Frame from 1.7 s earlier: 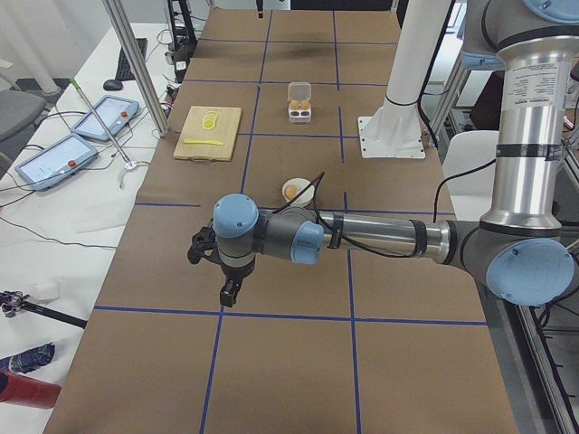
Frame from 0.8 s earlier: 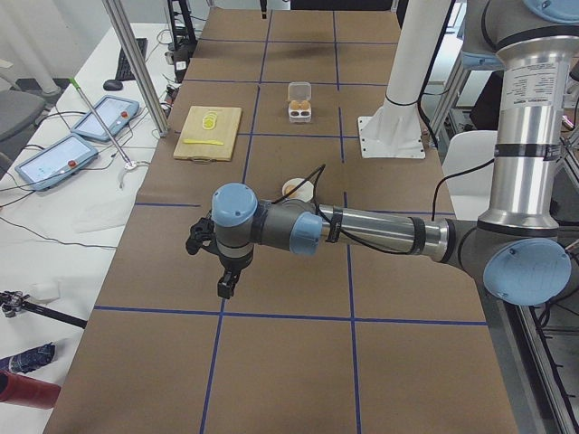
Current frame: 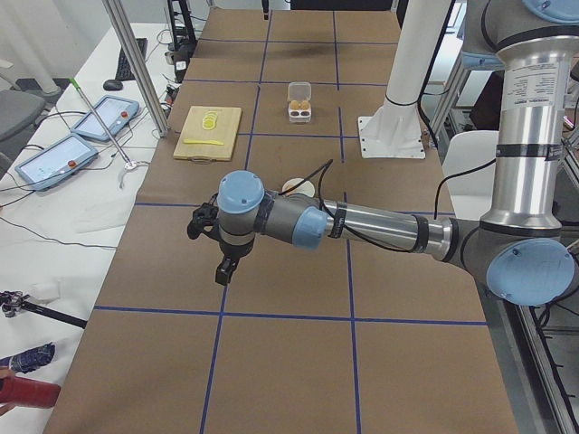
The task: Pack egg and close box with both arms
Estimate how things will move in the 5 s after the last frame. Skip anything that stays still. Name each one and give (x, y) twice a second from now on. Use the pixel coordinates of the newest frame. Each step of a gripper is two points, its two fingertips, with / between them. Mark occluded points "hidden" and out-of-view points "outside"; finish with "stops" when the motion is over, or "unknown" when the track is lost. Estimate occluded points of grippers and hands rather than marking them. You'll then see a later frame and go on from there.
robot's left gripper: (227, 280)/(242, 252) (227, 276)/(244, 248) (234, 278)/(248, 249) (252, 240)/(256, 213) (271, 198)/(265, 176) (288, 187)/(278, 171) (296, 191)/(286, 179) (298, 194)/(289, 184) (299, 196)/(291, 186) stops

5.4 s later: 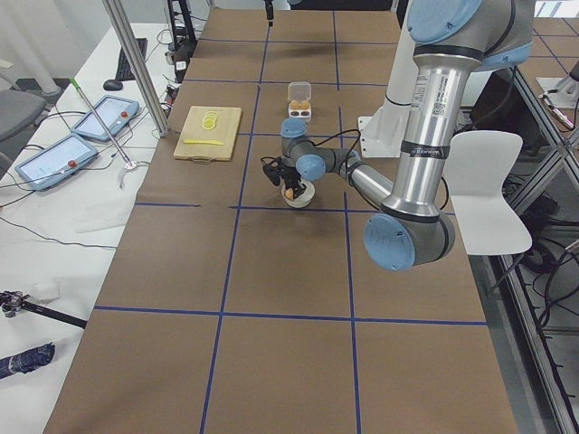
brown egg: (289, 193) (289, 187) (288, 170) (286, 135) (291, 118) (299, 107) (301, 106) (300, 106) (300, 108) stops
robot's left gripper: (295, 198)/(289, 190) (295, 194)/(288, 185) (295, 179)/(288, 170) (290, 141)/(284, 133) (302, 117)/(298, 108) (308, 109)/(305, 100) (306, 109)/(303, 100) (303, 110)/(301, 100) (305, 109)/(303, 100) stops

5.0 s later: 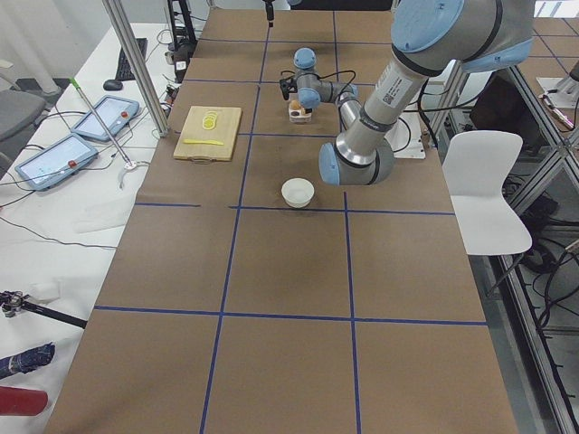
robot's left gripper: (307, 112)/(304, 98) (304, 111)/(300, 93) (289, 120)/(288, 101) (256, 146)/(261, 126) (240, 176)/(250, 156) (237, 184)/(248, 164) (236, 186)/(247, 166) (225, 210)/(239, 189) (210, 248)/(229, 226) (202, 278)/(222, 254) (212, 282)/(230, 256)
robot's right gripper: (272, 27)/(270, 21) (272, 28)/(270, 21) (272, 36)/(272, 30) (285, 65)/(286, 60) (296, 81)/(296, 81) (299, 95)/(299, 95) (293, 89)/(293, 89) (270, 55)/(270, 55) (264, 28)/(265, 25) (266, 16)/(266, 9) (268, 15)/(267, 9)

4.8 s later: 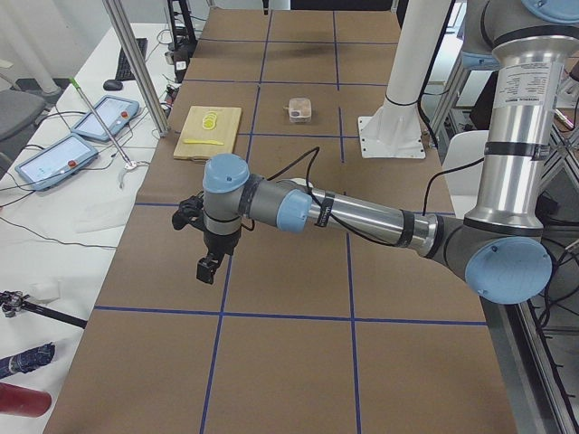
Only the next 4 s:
robot's left gripper: (209, 281)/(228, 255) (213, 284)/(232, 257) (216, 289)/(233, 262) (221, 296)/(237, 268) (223, 298)/(238, 270) (225, 300)/(239, 272) (232, 305)/(245, 276) (238, 310)/(251, 281) (238, 307)/(250, 277)

